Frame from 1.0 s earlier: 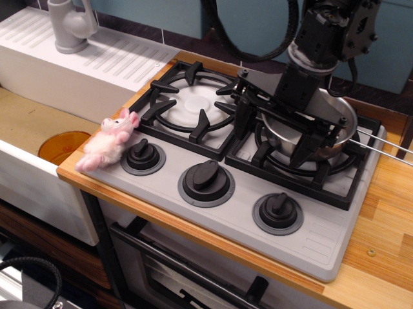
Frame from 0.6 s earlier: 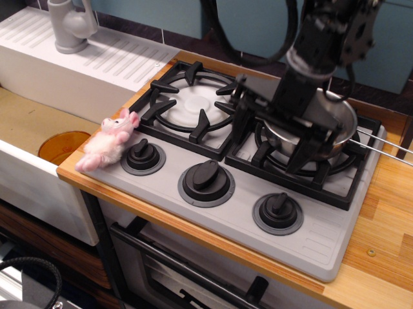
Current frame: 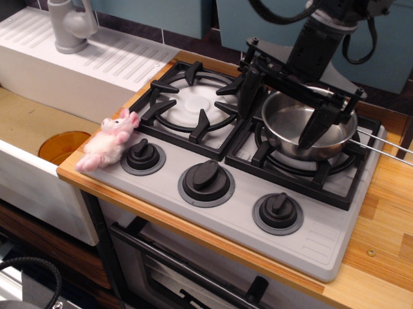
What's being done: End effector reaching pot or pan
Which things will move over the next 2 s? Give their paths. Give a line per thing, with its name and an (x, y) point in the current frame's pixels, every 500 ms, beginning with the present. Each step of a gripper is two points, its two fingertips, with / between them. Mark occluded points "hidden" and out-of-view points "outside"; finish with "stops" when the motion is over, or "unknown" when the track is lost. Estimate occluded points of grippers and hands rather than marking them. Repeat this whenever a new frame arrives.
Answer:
steel saucepan: (310, 124) (310, 124) (310, 124) (301, 122) (296, 126)
black gripper: (242, 117)/(301, 148) (244, 87)/(296, 112) (228, 71)/(274, 95) (224, 106)/(268, 130) (239, 117)/(281, 142)

